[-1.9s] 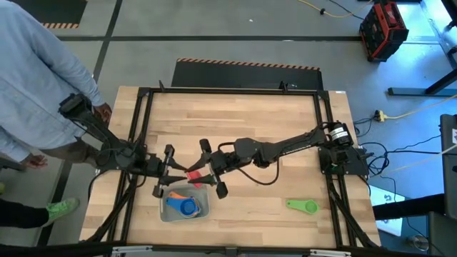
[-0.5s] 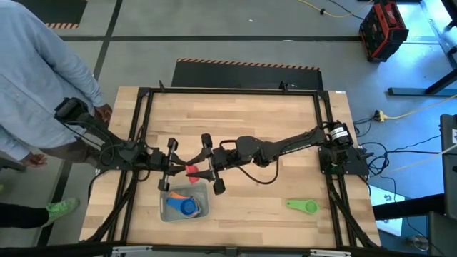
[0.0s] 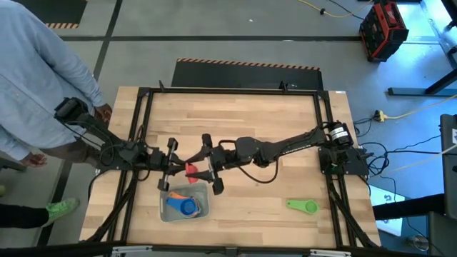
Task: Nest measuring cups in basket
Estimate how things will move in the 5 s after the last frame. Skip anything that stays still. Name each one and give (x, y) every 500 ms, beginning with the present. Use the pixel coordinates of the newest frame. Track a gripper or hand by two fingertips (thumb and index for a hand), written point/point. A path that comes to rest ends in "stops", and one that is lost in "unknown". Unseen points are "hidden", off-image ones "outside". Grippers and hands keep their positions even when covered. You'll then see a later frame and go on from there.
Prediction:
red measuring cup: (191, 172) (191, 175) (186, 176) (186, 159) (187, 143) (187, 127) (189, 127) stops
hand on the left: (44, 155)/(47, 162) (44, 155)/(47, 162) (44, 154)/(46, 161) (35, 156)/(38, 163) (27, 158)/(30, 166) (19, 161)/(22, 168) outside outside outside outside outside
robot's left gripper: (192, 166)/(192, 166) (192, 170)/(192, 170) (185, 178)/(185, 178) (183, 152)/(183, 152) (182, 132)/(182, 132) (185, 130)/(185, 130) (188, 128)/(188, 128) (190, 130)/(190, 130) stops
robot's right gripper: (186, 176)/(184, 164) (195, 180)/(191, 163) (214, 178)/(211, 162) (200, 166)/(203, 152) (191, 150)/(197, 138) (192, 135)/(199, 126) (191, 136)/(197, 127) (192, 132)/(199, 124) (193, 131)/(199, 124) (195, 128)/(199, 123) (196, 125)/(200, 121)

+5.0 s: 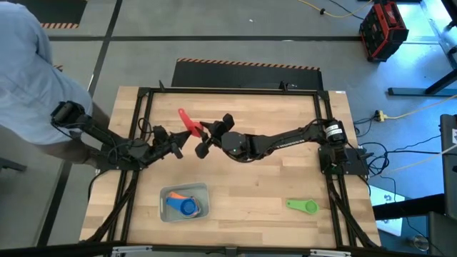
red measuring cup: (192, 126) (194, 126) (197, 127) (197, 135) (198, 141) (198, 142) (197, 149) (193, 179) (184, 202) (181, 210) (183, 207)
robot's left gripper: (191, 132)/(191, 132) (192, 133)/(193, 134) (193, 134)/(193, 135) (194, 145)/(194, 145) (193, 153)/(193, 153) (193, 153)/(193, 153) (193, 153)/(193, 153) (185, 161)/(185, 161) (182, 160)/(182, 160) stops
robot's right gripper: (196, 125)/(200, 121) (198, 123)/(202, 120) (200, 124)/(201, 122) (201, 130)/(202, 129) (201, 138)/(202, 137) (201, 138)/(202, 136) (200, 142)/(201, 140) (192, 173)/(192, 171) (186, 198)/(185, 196) (178, 209)/(178, 207) (183, 201)/(183, 199)

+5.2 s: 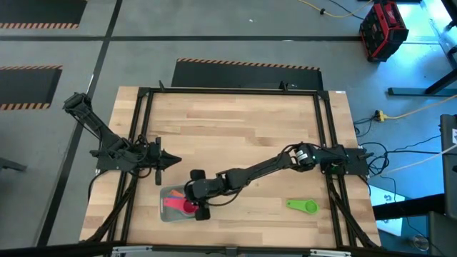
robot's right gripper: (185, 200)/(185, 198) (185, 202)/(185, 197) (187, 205)/(185, 195) (210, 204)/(207, 193) (250, 211)/(248, 200) (277, 203)/(278, 193) (308, 208)/(310, 199) (312, 215)/(314, 207) stops

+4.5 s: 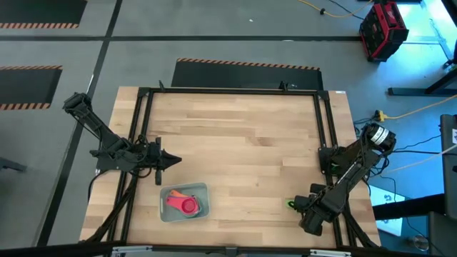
green measuring cup: (304, 206) (304, 206) (304, 206) (301, 205) (279, 202) (244, 196) (207, 196) (194, 199) (188, 201) stops
robot's right gripper: (311, 216)/(312, 208) (309, 214)/(310, 205) (310, 213)/(311, 207) (306, 213)/(306, 213) (283, 216)/(284, 216) (248, 207)/(248, 206) (209, 206)/(210, 205) (192, 209)/(192, 209) stops

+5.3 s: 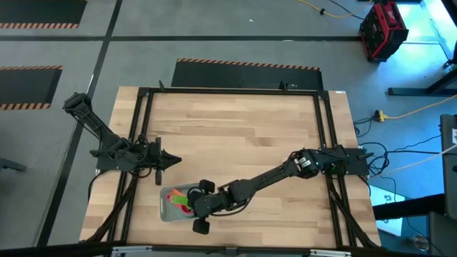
robot's left gripper: (182, 160)/(182, 160) (182, 160)/(182, 160) (182, 160)/(182, 160) (182, 160)/(182, 160) (182, 160)/(182, 160) (182, 159)/(182, 160) (182, 157)/(182, 158) (184, 151)/(184, 152) (186, 147)/(186, 148) (189, 143)/(189, 143) (185, 133)/(185, 134)
robot's right gripper: (189, 210)/(190, 208) (189, 211)/(190, 209) (189, 213)/(190, 207) (188, 214)/(189, 205) (204, 211)/(203, 204) (242, 191)/(241, 190) (267, 172)/(266, 172) (281, 166)/(281, 165) (291, 164)/(290, 163) (294, 164)/(294, 164) (300, 162)/(299, 162)

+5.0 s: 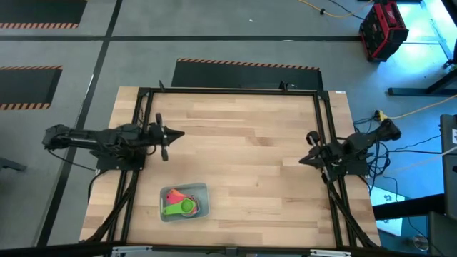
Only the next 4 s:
robot's right gripper: (300, 162)/(299, 162) (294, 161)/(294, 161) (289, 148)/(289, 148) stops

